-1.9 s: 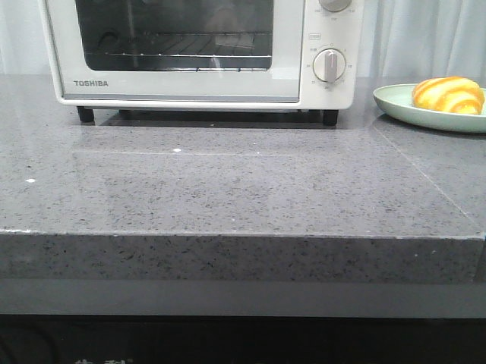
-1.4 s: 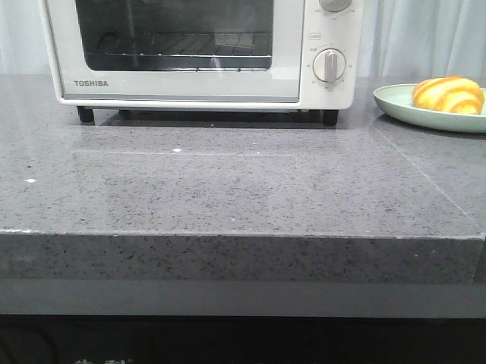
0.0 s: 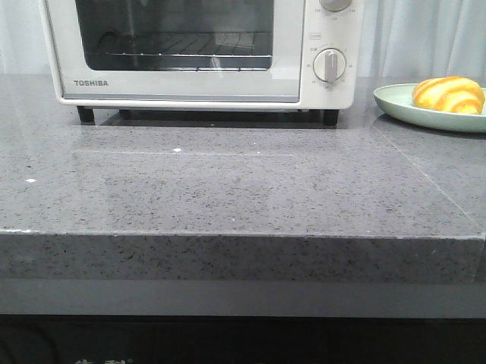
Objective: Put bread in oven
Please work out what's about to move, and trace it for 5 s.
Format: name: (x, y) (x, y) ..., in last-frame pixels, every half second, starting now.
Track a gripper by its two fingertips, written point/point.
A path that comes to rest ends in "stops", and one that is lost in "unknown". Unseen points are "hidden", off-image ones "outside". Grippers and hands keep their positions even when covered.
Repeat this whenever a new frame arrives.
white oven door with glass window: (174, 47) (174, 47) (174, 47) (174, 47) (174, 47) (171, 48) (164, 92) (161, 127) stops
robot's right gripper: outside outside outside outside outside outside outside outside outside (454, 80)/outside (442, 110)/(475, 111)

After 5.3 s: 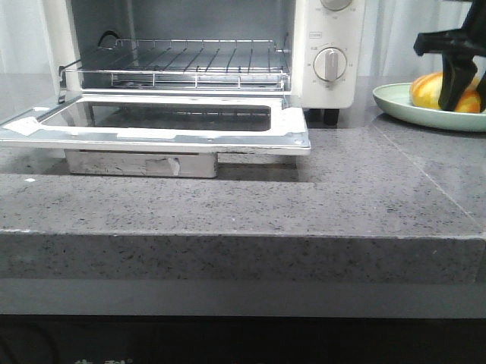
golden croissant bread: (447, 93) (472, 29) (456, 31) (382, 43) (286, 35) (210, 30) (218, 40) (221, 42) stops
robot's right gripper: (445, 105)/(474, 105) outside outside (347, 49)/(389, 61) (227, 34)/(266, 35) (200, 43)/(231, 37) (208, 50)/(237, 41) (191, 54)/(237, 42) (218, 18)/(275, 3) outside outside

